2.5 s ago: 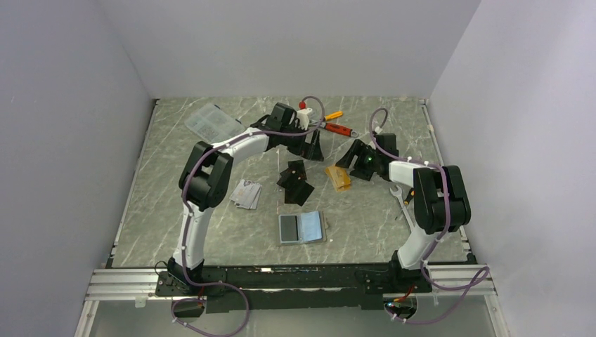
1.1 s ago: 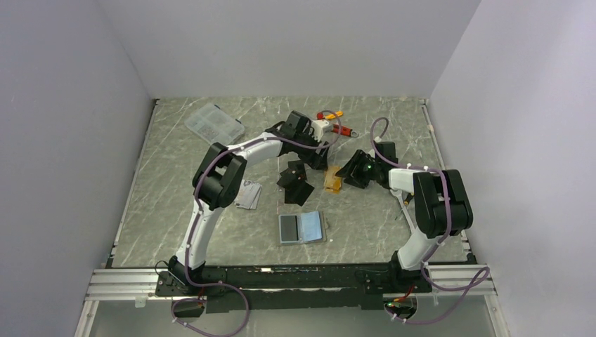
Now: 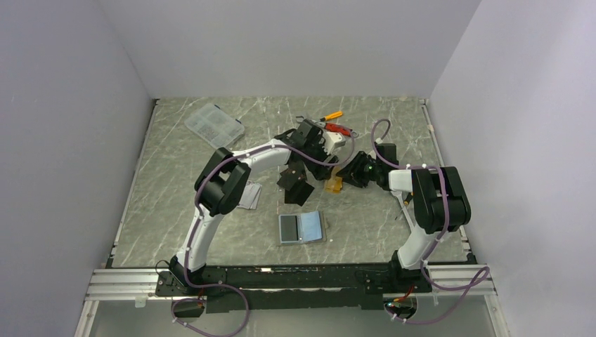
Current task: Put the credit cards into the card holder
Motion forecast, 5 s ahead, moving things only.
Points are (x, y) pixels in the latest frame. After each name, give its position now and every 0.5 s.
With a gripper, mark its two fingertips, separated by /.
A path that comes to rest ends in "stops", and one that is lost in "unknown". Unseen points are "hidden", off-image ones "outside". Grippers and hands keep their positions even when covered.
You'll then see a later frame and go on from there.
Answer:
gold credit card: (333, 180) (333, 180) (333, 180) (333, 180) (333, 180) (334, 181) (336, 184) (339, 190) (340, 190) (336, 185) (328, 181)
robot's left gripper: (320, 163)/(329, 177) (316, 154)/(326, 168) (319, 156)/(328, 170) (322, 161)/(330, 177) (324, 158)/(332, 174) (320, 152)/(329, 166) (326, 158)/(333, 173) (326, 159)/(332, 173) (324, 159)/(330, 172) (315, 143)/(325, 158) (307, 163)/(315, 170)
robot's right gripper: (337, 174)/(342, 179) (337, 175)/(342, 179) (338, 175)/(342, 179) (338, 176)/(342, 179) (338, 176)/(342, 179) (340, 178)/(342, 181) (343, 182)/(346, 184) (344, 187)/(346, 189) (348, 187)/(349, 188) (346, 178)/(346, 178) (336, 165)/(336, 165)

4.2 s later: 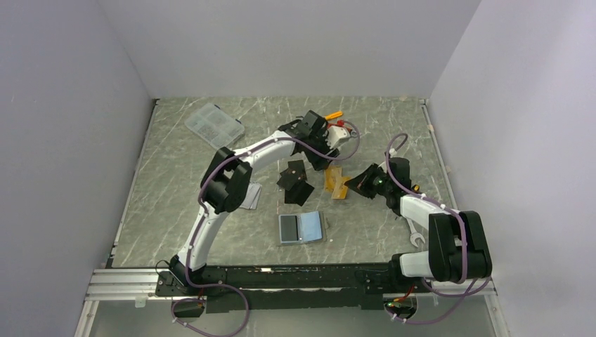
gold credit card: (340, 187) (332, 183) (324, 180) (315, 177) (313, 172) (312, 168) (309, 167) (323, 166) (330, 182) (327, 217) (329, 219)
robot's left gripper: (320, 155)/(327, 168) (307, 142)/(318, 154) (310, 170)/(315, 173) (314, 170)/(314, 171) (312, 168)/(312, 168) (312, 164)/(311, 165) (308, 164)/(308, 164) (304, 159)/(304, 160) (295, 168)/(297, 172) (280, 213)/(282, 218) (280, 213)/(282, 218)
robot's right gripper: (346, 183)/(347, 183) (343, 168)/(343, 168) (328, 165)/(328, 165) (318, 164)/(319, 164) (313, 171)/(314, 171) (312, 170)/(312, 170) (306, 174)/(306, 174) (325, 169)/(325, 169) (328, 190)/(328, 190) (327, 222)/(327, 222) (328, 222)/(329, 223)

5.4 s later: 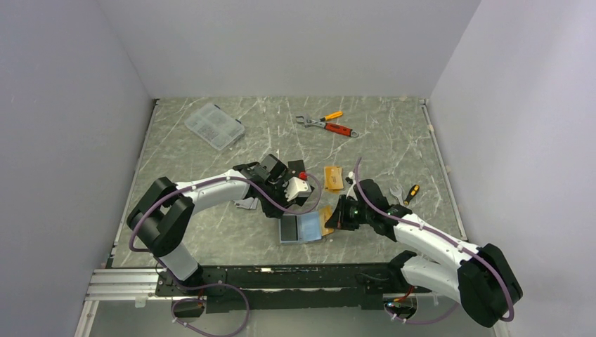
gold credit card: (327, 221) (326, 221) (326, 221) (325, 221) (325, 226) (318, 227) (315, 227) (314, 228) (318, 228) (324, 228) (324, 229)
robot's left gripper: (280, 213)/(281, 217) (279, 214)/(280, 218) (278, 215)/(279, 218) (278, 215)/(278, 217) (278, 215)/(278, 217) (278, 216)/(278, 217) (284, 207)/(284, 209) (302, 216)/(303, 218) (304, 222)/(304, 224) stops
robot's right gripper: (326, 225)/(326, 225) (325, 226)/(326, 226) (329, 223)/(329, 223) (325, 225)/(326, 225) (325, 231)/(325, 231) (320, 231)/(320, 231) (316, 232)/(316, 232) (315, 233)/(315, 233) (315, 233)/(315, 233) (326, 232)/(326, 232) (324, 235)/(325, 235)

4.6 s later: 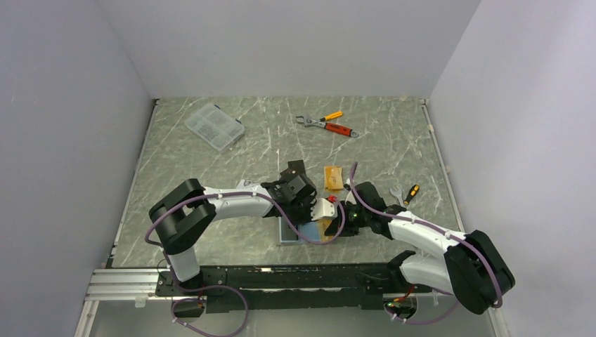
gold credit card: (326, 228) (323, 230) (324, 231) (319, 228) (308, 227) (300, 229) stops
robot's left gripper: (304, 221)/(304, 222) (303, 221)/(303, 222) (295, 216)/(295, 217) (283, 201)/(283, 202) (273, 206)/(273, 207) (274, 207)/(275, 208) (281, 213)/(281, 214) (280, 228)/(280, 228) (280, 224)/(280, 224) (276, 224)/(276, 224) (274, 222)/(274, 222)
robot's right gripper: (326, 233)/(326, 233) (324, 236)/(324, 236) (323, 234)/(323, 234) (318, 232)/(318, 232) (306, 230)/(306, 230) (300, 232)/(300, 232) (299, 234)/(299, 234) (301, 230)/(301, 230) stops

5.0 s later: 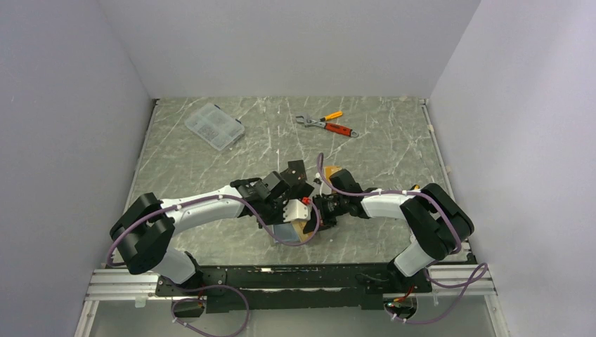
robot's left gripper: (274, 222)/(274, 222) (267, 225)/(267, 225) (267, 223)/(267, 223) (268, 224)/(268, 224) (269, 226)/(269, 226) (270, 227)/(270, 227) (271, 227)/(271, 227) (281, 210)/(281, 210) (288, 219)/(288, 219) stops
robot's right gripper: (304, 231)/(304, 231) (303, 230)/(303, 230) (302, 231)/(302, 231) (299, 228)/(299, 228) (297, 227)/(297, 227) (294, 227)/(297, 228) (296, 223)/(307, 225) (295, 223)/(306, 225) (294, 224)/(304, 225) (298, 226)/(308, 228) (310, 226)/(313, 226)

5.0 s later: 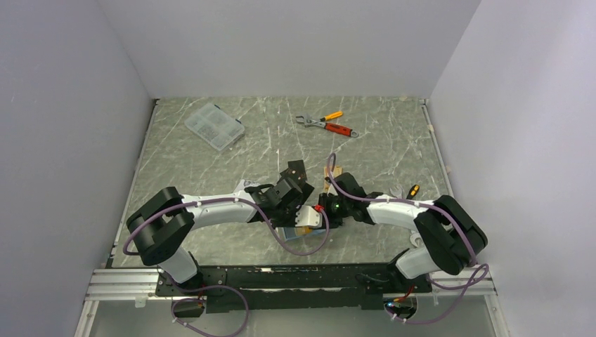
gold credit card: (304, 223) (304, 223) (297, 224) (295, 224) (293, 224) (293, 224) (293, 224) (292, 225) stops
robot's left gripper: (288, 221)/(288, 221) (288, 221)/(288, 221) (285, 220)/(285, 220) (282, 219)/(282, 219) (272, 223)/(272, 223) (273, 222)/(273, 222) (273, 222)/(273, 222) (273, 222)/(273, 222) (274, 222)/(274, 222) (275, 222)/(275, 222) (275, 202)/(274, 213)
robot's right gripper: (310, 226)/(313, 227) (306, 223)/(309, 223) (303, 217)/(307, 218) (304, 218)/(304, 218) (301, 220)/(301, 220) (295, 221)/(295, 221) (303, 222)/(303, 222) (298, 226)/(298, 226) (300, 225)/(300, 225) (300, 226)/(300, 226) (308, 209)/(314, 210)

